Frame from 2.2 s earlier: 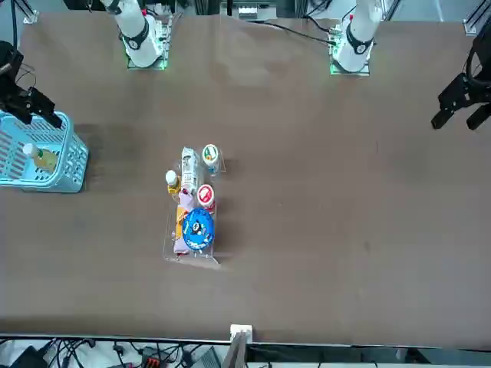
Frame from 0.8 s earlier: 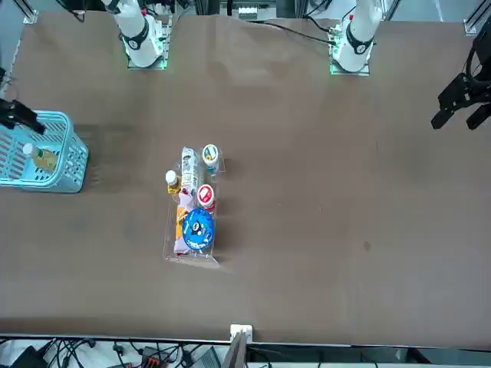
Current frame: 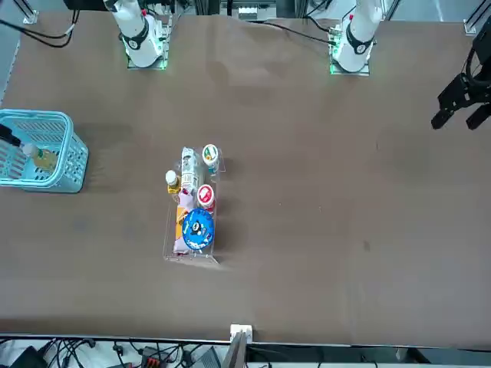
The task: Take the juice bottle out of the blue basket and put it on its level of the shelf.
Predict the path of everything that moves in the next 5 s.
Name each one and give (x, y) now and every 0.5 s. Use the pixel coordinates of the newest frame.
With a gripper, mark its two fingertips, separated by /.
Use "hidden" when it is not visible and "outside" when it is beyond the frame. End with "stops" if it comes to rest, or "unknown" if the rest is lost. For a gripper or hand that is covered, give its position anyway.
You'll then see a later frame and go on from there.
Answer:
left gripper: (20, 144)/(0, 140) (30, 152)/(7, 149) (39, 156)/(17, 153) (43, 156)/(20, 153) (42, 155)/(19, 152) (40, 154)/(17, 151) (40, 154)/(17, 151) (41, 154)/(18, 151) (43, 154)/(20, 152) (44, 155)/(22, 153) (43, 155)/(24, 153)

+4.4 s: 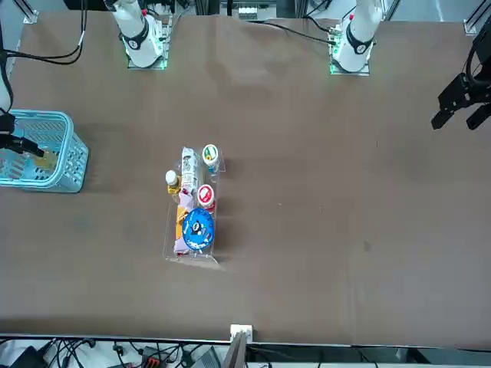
yellow juice bottle with white cap: (42, 158) (42, 158) (42, 158) (39, 157) (34, 156) (20, 151) (19, 159) (22, 168) (41, 173) (78, 181) (100, 185)
left gripper: (44, 155)/(21, 153) (43, 155)/(23, 153) (42, 155)/(25, 154) (37, 153)/(20, 152) (29, 150)/(12, 150) (13, 143)/(0, 144) (14, 150)/(0, 152) (18, 158)/(0, 162) (38, 160)/(17, 168) (77, 166)/(59, 179) (99, 168)/(84, 185)

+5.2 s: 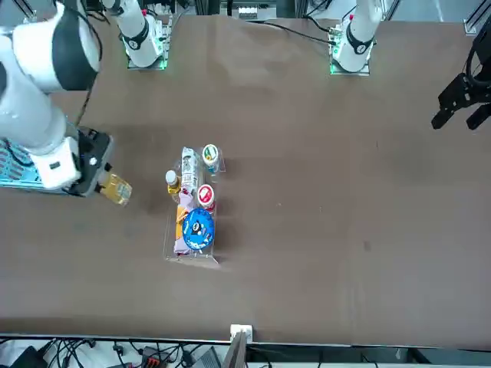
yellow juice bottle with white cap: (110, 186) (141, 200) (171, 214) (179, 217) (179, 217) (179, 217) (178, 218) (176, 218) (174, 217) stops
left gripper: (110, 169)/(97, 188) (138, 185)/(129, 201) (166, 201)/(161, 215) (174, 205)/(169, 219) stops

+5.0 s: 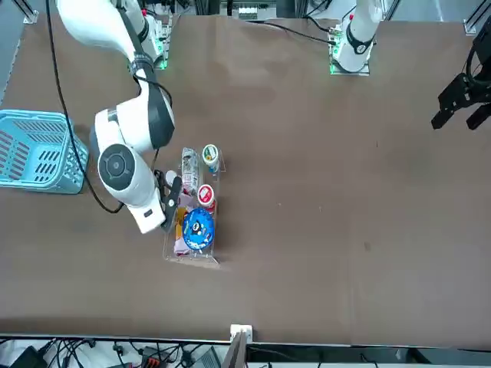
left gripper: (170, 205)/(166, 219) (171, 205)/(166, 220) (173, 205)/(168, 222) (173, 205)/(168, 224) (174, 205)/(168, 225) (174, 204)/(168, 225) (174, 202)/(167, 223) (174, 200)/(165, 222) (168, 186)/(153, 207) (134, 157)/(111, 170) (102, 151)/(73, 155)

